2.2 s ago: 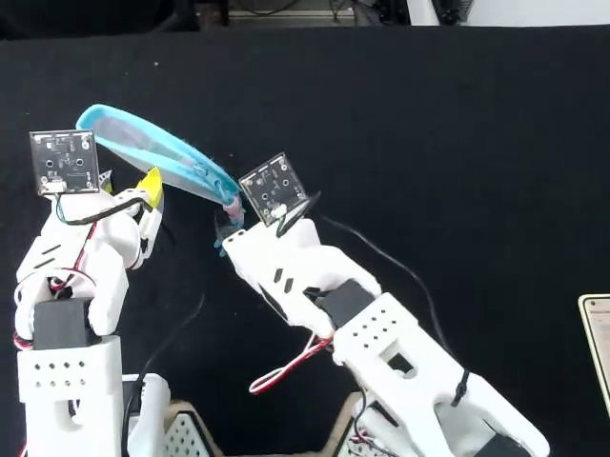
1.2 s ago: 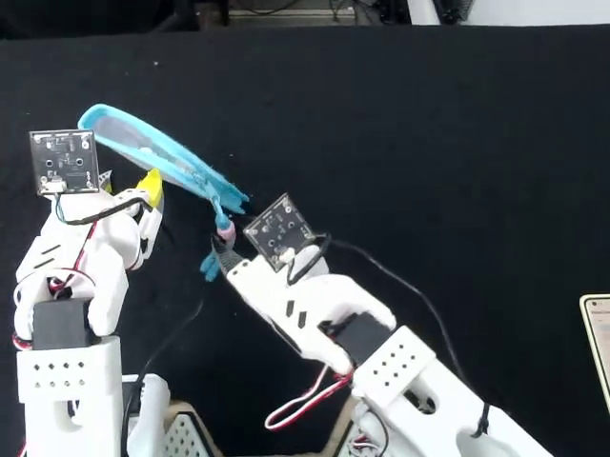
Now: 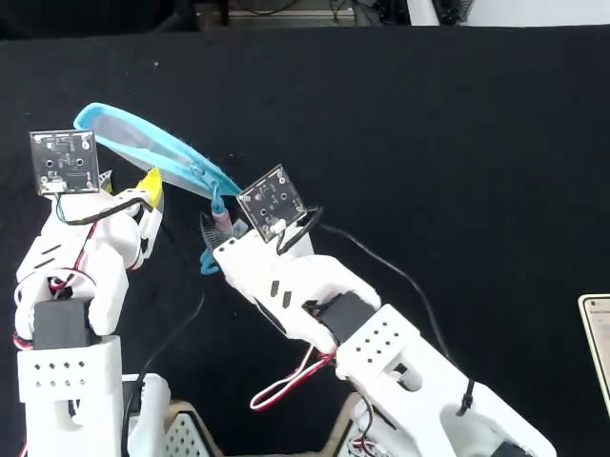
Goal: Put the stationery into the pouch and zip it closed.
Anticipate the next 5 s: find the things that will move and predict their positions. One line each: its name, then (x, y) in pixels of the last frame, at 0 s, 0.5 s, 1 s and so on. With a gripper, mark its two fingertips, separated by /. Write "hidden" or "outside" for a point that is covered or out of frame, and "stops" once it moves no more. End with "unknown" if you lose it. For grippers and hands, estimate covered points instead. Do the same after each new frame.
translucent blue zipper pouch: (157, 156) (156, 156) (155, 166) (143, 151) (142, 150) (143, 153) (143, 153) (143, 151) (143, 149) (145, 145) (155, 142)
left gripper: (112, 170)/(156, 167) (112, 170)/(157, 167) (118, 198)/(166, 195) (111, 178)/(155, 178) (122, 186)/(168, 187) (141, 205)/(193, 209) (145, 203)/(205, 207) (140, 193)/(201, 196) (145, 190)/(190, 192) (150, 190)/(175, 190) (147, 191)/(157, 191)
right gripper: (201, 212)/(224, 202) (219, 203)/(231, 195) (218, 156)/(232, 145) (186, 185)/(196, 175) (193, 181)/(203, 170) (207, 171)/(217, 160) (207, 171)/(217, 160) (207, 171)/(217, 160) (205, 173)/(216, 162) (201, 177)/(211, 166) (190, 188)/(200, 176)

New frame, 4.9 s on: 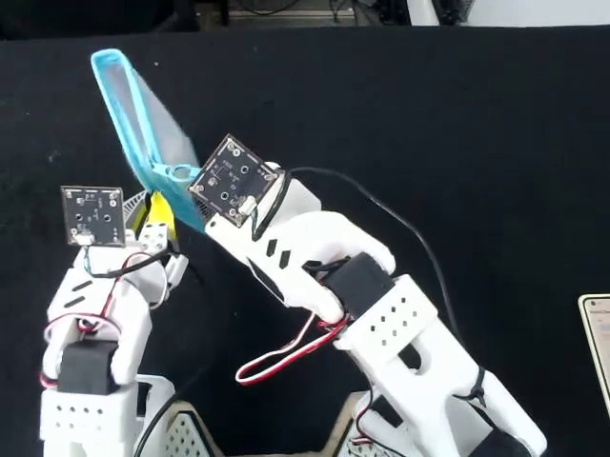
translucent blue zipper pouch: (151, 141) (171, 147) (191, 158) (204, 170) (204, 173) (199, 168) (194, 167) (195, 177) (198, 173) (217, 175) (205, 179)
left gripper: (148, 190)/(155, 190) (144, 195)/(163, 195) (127, 204)/(162, 203) (131, 223)/(178, 228) (175, 228)/(219, 247) (178, 213)/(210, 228) (172, 218)/(184, 221) (171, 229)/(183, 234) (169, 232)/(179, 235) (167, 234)/(174, 237) (169, 232)/(196, 241)
right gripper: (190, 187)/(199, 175) (194, 191)/(205, 178) (196, 194)/(208, 180) (196, 194)/(208, 180) (196, 194)/(208, 180) (196, 194)/(208, 180) (210, 187)/(221, 173) (229, 171)/(241, 156) (240, 151)/(251, 137) (271, 121)/(281, 111) (247, 131)/(258, 117)

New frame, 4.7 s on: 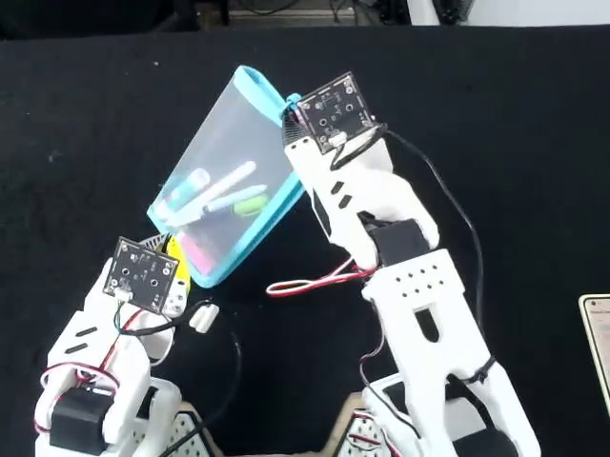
translucent blue zipper pouch: (228, 180) (190, 179) (186, 181) (185, 179) (175, 170) (173, 169) (172, 169) (172, 169) (165, 173) (165, 177) (166, 181)
left gripper: (168, 233)/(173, 236) (171, 231)/(211, 244) (169, 212)/(222, 228) (170, 198)/(219, 216) (143, 203)/(196, 212) (131, 216)/(185, 224) (154, 199)/(199, 221) (161, 189)/(200, 211) (149, 209)/(169, 212) (151, 215)/(168, 221) (152, 220)/(168, 229)
right gripper: (283, 110)/(294, 101) (222, 145)/(234, 129) (205, 160)/(218, 144) (202, 163)/(214, 147) (201, 164)/(214, 147) (181, 184)/(193, 169) (178, 187)/(191, 170) (178, 187)/(191, 170) (179, 190)/(191, 174) (198, 217)/(213, 196) (216, 243)/(236, 217)

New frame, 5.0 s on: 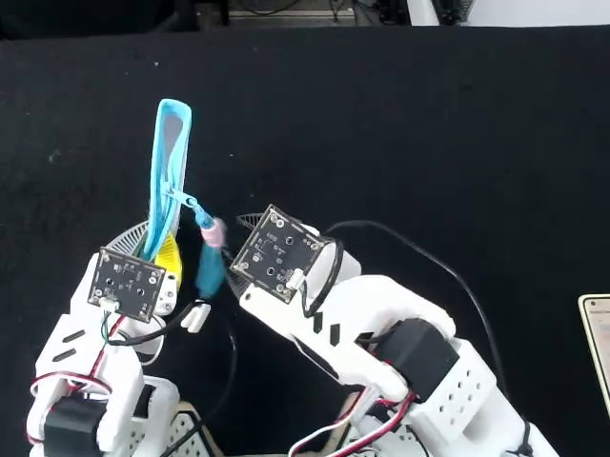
translucent blue zipper pouch: (166, 181) (177, 185) (186, 189) (186, 189) (186, 189) (187, 189) (189, 190) (190, 190) (194, 192) (197, 193) (201, 198)
left gripper: (152, 220)/(168, 229) (164, 224)/(178, 235) (173, 228)/(187, 239) (173, 228)/(187, 239) (173, 228)/(187, 239) (173, 228)/(188, 239) (177, 228)/(191, 241) (177, 228)/(192, 242) (183, 228)/(197, 245) (185, 229)/(200, 247) (192, 233)/(205, 251)
right gripper: (216, 243)/(236, 217) (214, 253)/(235, 226) (214, 254)/(236, 225) (216, 234)/(237, 205) (208, 235)/(227, 206) (204, 231)/(224, 204) (206, 226)/(219, 214) (217, 225)/(226, 216) (234, 213)/(243, 205) (240, 209)/(250, 199) (246, 205)/(256, 193)

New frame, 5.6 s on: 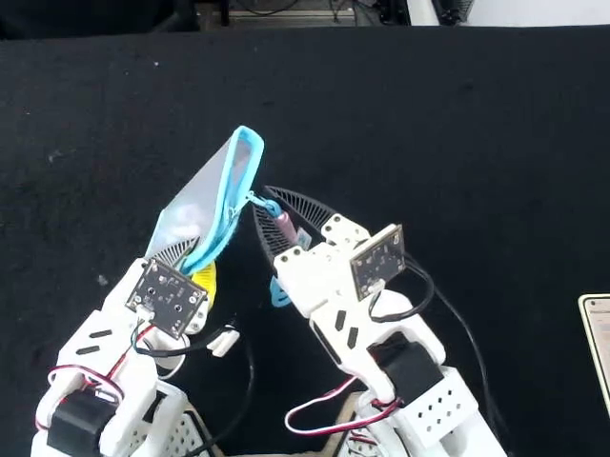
right gripper: (253, 200)/(263, 187) (258, 193)/(270, 178) (263, 186)/(276, 170) (259, 201)/(277, 182) (253, 222)/(275, 199) (249, 215)/(282, 186) (246, 213)/(285, 176) (241, 224)/(274, 178) (244, 220)/(276, 168) (253, 208)/(282, 171) (253, 208)/(260, 190)

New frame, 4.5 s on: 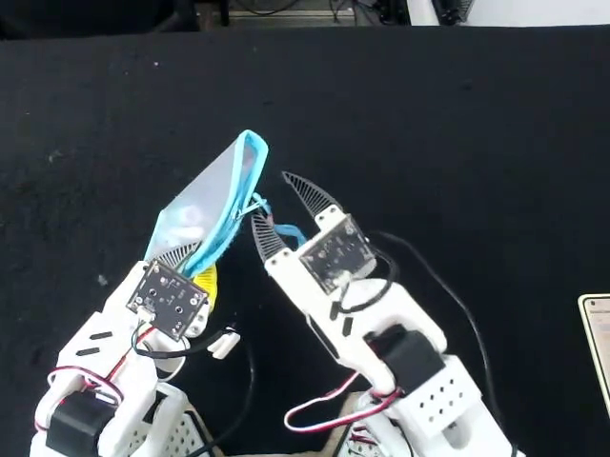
translucent blue zipper pouch: (206, 207) (206, 207) (207, 207) (208, 208) (208, 212) (208, 216) (207, 217) (207, 217) (205, 213) (205, 213) (154, 171)
left gripper: (202, 242)/(214, 261) (202, 242)/(214, 261) (204, 241)/(216, 260) (205, 241)/(218, 260) (206, 242)/(219, 260) (207, 241)/(219, 259) (209, 241)/(220, 257) (209, 241)/(220, 257) (201, 244)/(215, 258) (201, 245)/(215, 259) (132, 217)/(151, 218)
right gripper: (253, 208)/(282, 171) (253, 208)/(260, 190) (258, 196)/(268, 179) (269, 183)/(281, 167) (286, 161)/(300, 148) (298, 129)/(313, 119) (304, 125)/(317, 115) (307, 127)/(325, 115) (304, 149)/(326, 135) (284, 196)/(318, 176) (335, 174)/(345, 172)

